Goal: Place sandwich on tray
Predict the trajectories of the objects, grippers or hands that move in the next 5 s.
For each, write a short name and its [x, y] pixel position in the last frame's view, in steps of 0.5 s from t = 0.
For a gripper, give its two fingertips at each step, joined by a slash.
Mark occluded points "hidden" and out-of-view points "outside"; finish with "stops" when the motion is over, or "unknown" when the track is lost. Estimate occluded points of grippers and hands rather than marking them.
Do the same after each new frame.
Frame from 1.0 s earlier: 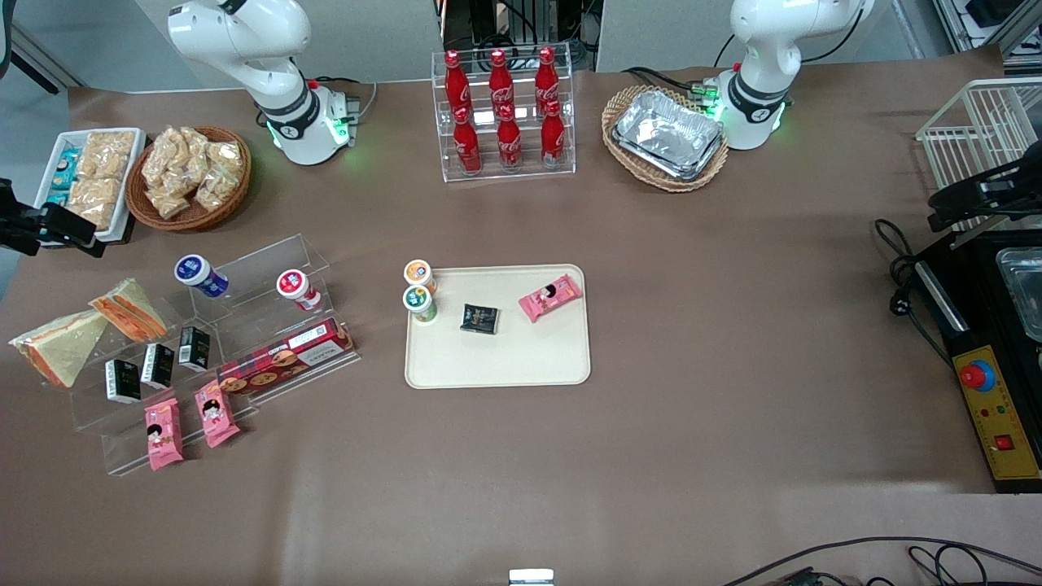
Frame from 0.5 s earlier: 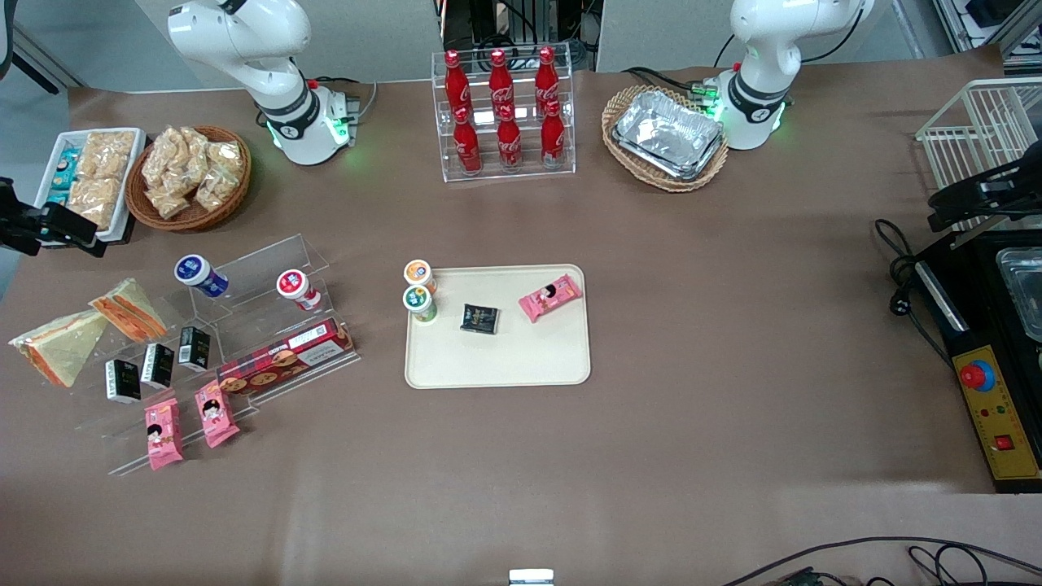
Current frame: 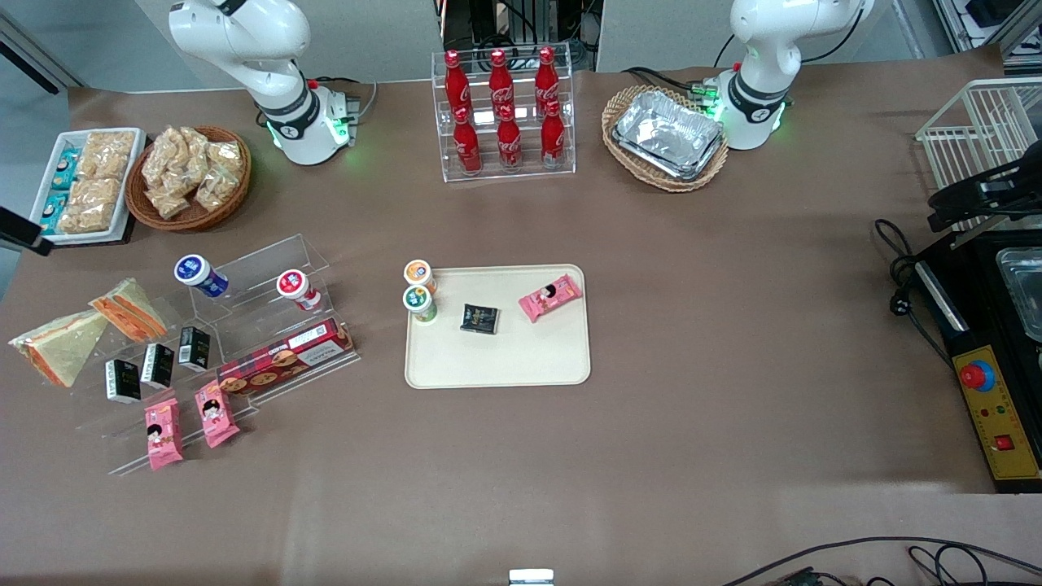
wrapped triangular sandwich: [60, 345] [60, 345] [60, 345] [60, 345] [60, 345] [58, 344] [48, 340] [38, 335] [6, 278] [45, 276] [156, 271]
gripper: outside/[55, 250] outside/[25, 266] outside/[3, 286] outside/[11, 319] outside/[43, 333] [17, 329]/[66, 338] [43, 340]/[72, 346] [36, 337]/[53, 341] outside [23, 272]/[29, 279] [137, 266]/[141, 276]

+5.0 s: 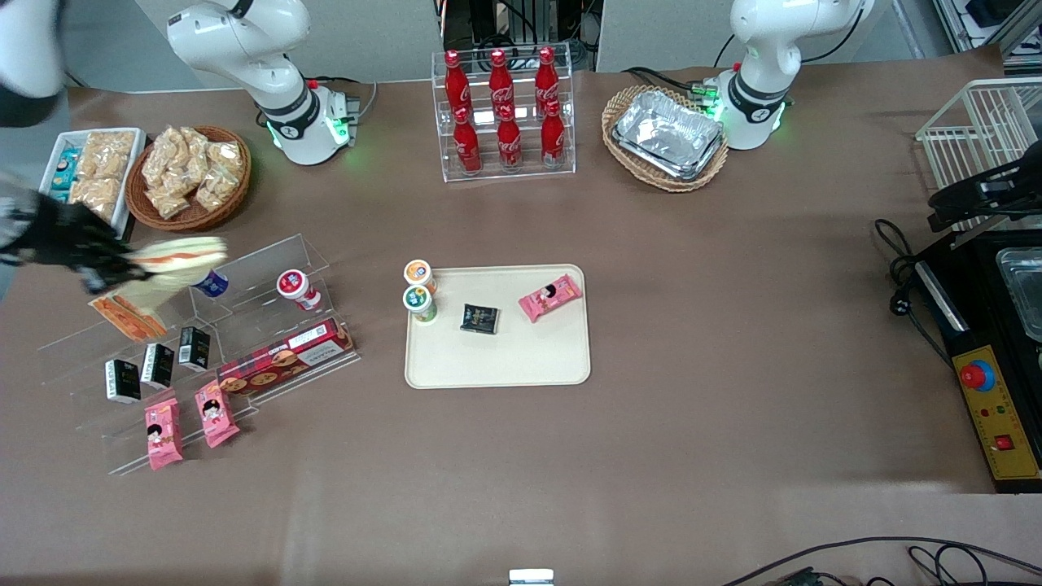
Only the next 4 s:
wrapped triangular sandwich: [164, 270] [297, 301] [430, 332] [472, 348] [480, 358] [487, 366] stops
gripper: [148, 266]/[152, 276] [299, 274]/[301, 285] [433, 325]/[434, 335] [472, 349]/[473, 358] [476, 355]/[477, 364] [480, 351]/[481, 376] [477, 334]/[480, 377] [400, 293]/[418, 340] [254, 290]/[289, 329]

